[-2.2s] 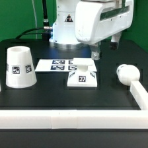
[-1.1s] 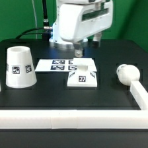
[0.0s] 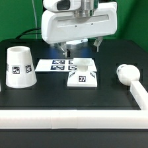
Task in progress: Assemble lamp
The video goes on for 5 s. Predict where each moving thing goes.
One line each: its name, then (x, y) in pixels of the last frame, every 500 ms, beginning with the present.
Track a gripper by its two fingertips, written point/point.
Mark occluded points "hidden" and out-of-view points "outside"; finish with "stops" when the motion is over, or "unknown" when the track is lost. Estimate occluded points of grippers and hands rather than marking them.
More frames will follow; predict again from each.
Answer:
white lamp base: (82, 74) (82, 74) (82, 74) (82, 74) (85, 76) (89, 78) (98, 83) (112, 92) (122, 98) (124, 100) (124, 100)
gripper: (69, 57)/(92, 52) (69, 57)/(95, 55) (69, 62)/(94, 61) (72, 68)/(92, 67) (73, 68)/(91, 67) (73, 68)/(92, 67) (88, 77)/(108, 75) (104, 87)/(126, 84) (113, 95)/(137, 92) (110, 96)/(141, 93) (109, 93)/(140, 89)

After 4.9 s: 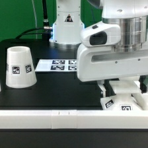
white lamp bulb: (128, 74) (128, 74) (128, 74) (128, 74) (128, 74) (128, 74) (128, 74) (128, 74) (128, 71) (125, 57) (124, 53)
gripper: (110, 96)/(141, 93) (108, 71)/(137, 69) (111, 70)/(138, 67) (119, 67)/(146, 65) (118, 67)/(144, 66) (118, 72)/(143, 70) (117, 76)/(141, 74) (115, 78)/(139, 77) (118, 78)/(137, 77) (113, 60)/(134, 55) (114, 61)/(136, 57)

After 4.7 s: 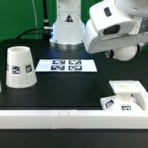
white lamp bulb: (124, 49) (124, 55) (123, 43) (123, 46) (126, 41) (127, 45) (129, 53) (129, 60) (128, 64) (128, 66) (129, 66)
gripper: (113, 57)/(134, 52) (112, 61)/(134, 56) (111, 46)/(136, 42) (110, 49)/(135, 46) (114, 39)/(141, 36) (115, 43)/(142, 41) (118, 52)/(145, 49) (118, 58)/(144, 55) (117, 64)/(143, 60) (117, 66)/(143, 62) (114, 63)/(146, 59)

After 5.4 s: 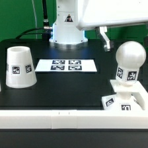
gripper: (114, 49)/(146, 46) (114, 56)/(145, 51) (117, 62)/(147, 56) (119, 60)/(147, 55) (120, 61)/(144, 56) (118, 60)/(145, 56) (117, 60)/(146, 58) (118, 59)/(145, 60) (122, 58)/(141, 62) (122, 58)/(142, 63) (118, 60)/(147, 61)

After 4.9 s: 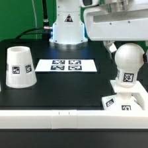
gripper: (119, 59)/(147, 62) (113, 61)/(147, 60) (117, 61)/outside (118, 63)/(146, 55) (123, 65)/(137, 56) (132, 66)/(131, 57) (136, 66)/(125, 58) (133, 67)/(123, 60) (129, 67)/(125, 60) (121, 67)/(130, 60) (116, 66)/(135, 61)

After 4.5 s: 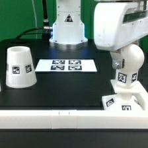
white lamp bulb: (128, 68) (127, 68) (125, 68) (124, 68) (124, 68) (125, 69) (127, 69) stops
gripper: (121, 67)/(130, 60) (116, 66)/(135, 61) (111, 64)/(138, 62) (109, 64)/(139, 64) (112, 62)/(138, 66) (116, 62)/(139, 66) (113, 62)/(147, 64) (112, 64)/(146, 62) (113, 66)/(141, 60) (116, 68)/(135, 60) (121, 69)/(128, 60)

